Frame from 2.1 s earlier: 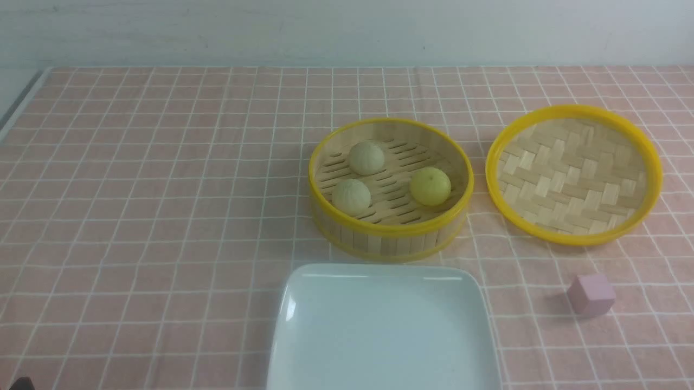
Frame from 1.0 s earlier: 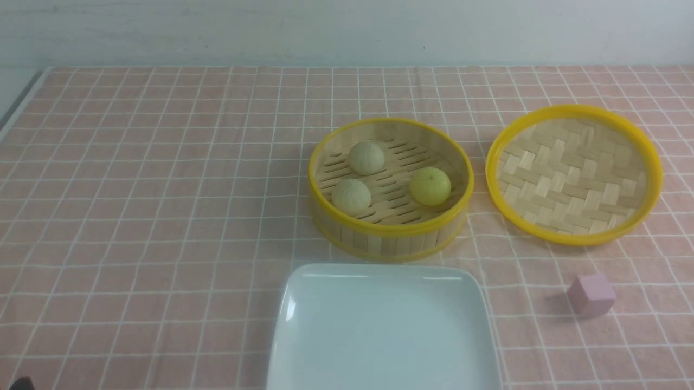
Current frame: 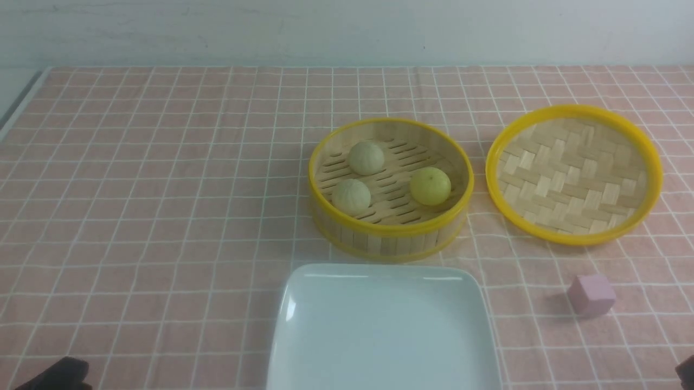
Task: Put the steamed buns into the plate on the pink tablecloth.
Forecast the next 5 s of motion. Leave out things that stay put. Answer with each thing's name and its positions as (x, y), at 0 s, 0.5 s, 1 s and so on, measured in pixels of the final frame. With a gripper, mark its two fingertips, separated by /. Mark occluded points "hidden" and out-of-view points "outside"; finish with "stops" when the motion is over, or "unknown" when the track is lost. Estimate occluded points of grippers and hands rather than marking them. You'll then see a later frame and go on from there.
yellow steamed bun: (430, 186) (430, 186) (430, 187) (430, 188) (430, 189) (430, 230) (433, 292) (436, 341) stops
robot's left gripper: (77, 384)/(74, 364) (71, 358)/(73, 355) outside outside outside outside outside outside (118, 352)/(132, 347) (310, 223)/(332, 221) (357, 169)/(384, 171)
robot's right gripper: (687, 359)/(690, 374) outside (580, 328)/(581, 328) (440, 162)/(451, 162) (421, 171)/(434, 169) (466, 109)/(468, 109) (417, 307)/(426, 304) (445, 263)/(478, 252) outside outside outside

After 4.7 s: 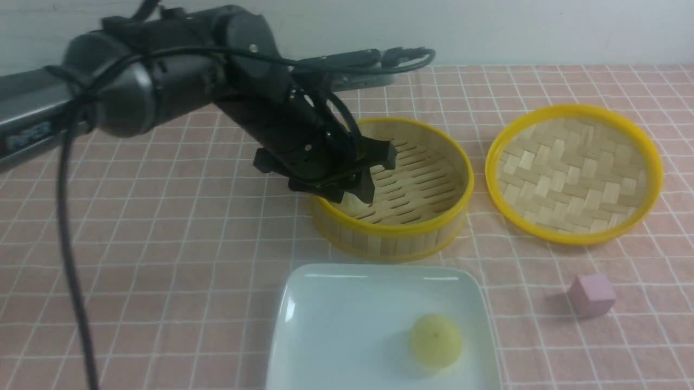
white steamed bun: (350, 197) (356, 192) (342, 172) (279, 135) (335, 245) (380, 333) stops
white steamed bun: hidden hidden hidden (367, 157) hidden (367, 157) (365, 158) (360, 153) (333, 149) (286, 231) (291, 307)
robot's left gripper: (350, 194)/(378, 193) (354, 192)/(379, 194) (362, 144)/(364, 144) (279, 180)/(281, 180) (365, 310)/(382, 314) (388, 200)/(393, 200) (368, 140)/(384, 135) (371, 152)/(380, 150) (341, 83)/(344, 83) (223, 109)/(226, 110) (302, 310)/(305, 310)

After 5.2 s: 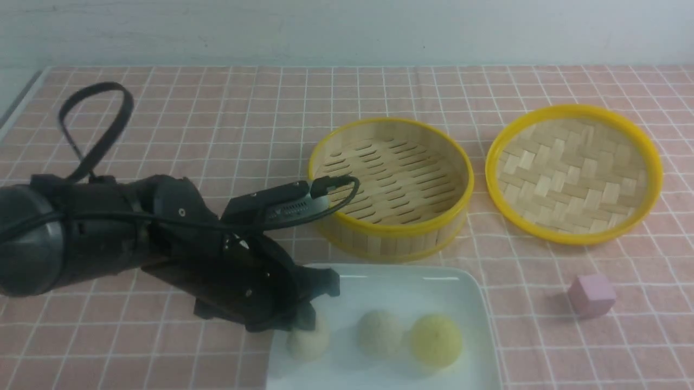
white steamed bun: (307, 335) (330, 323) (325, 324) stops
robot's left gripper: (310, 319)/(315, 319) (306, 296)/(339, 290) (305, 295)/(340, 290) (305, 295)/(340, 290) (307, 295)/(338, 290) (313, 294)/(331, 292) (312, 266)/(329, 264) (216, 215)/(235, 222) (79, 290)/(79, 290) (87, 354)/(88, 354) (85, 385)/(86, 385)
robot's right gripper: outside outside (685, 339)/(685, 339) (687, 331)/(687, 330) (676, 347)/(677, 346) outside outside outside outside stops

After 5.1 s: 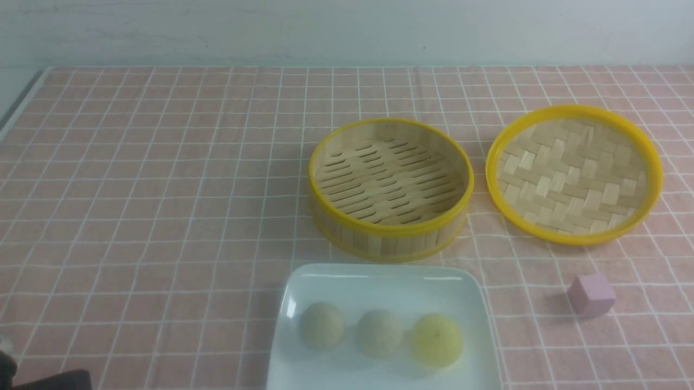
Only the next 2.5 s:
robot's left gripper: (83, 383)/(84, 383) (64, 347)/(67, 347) outside outside stops

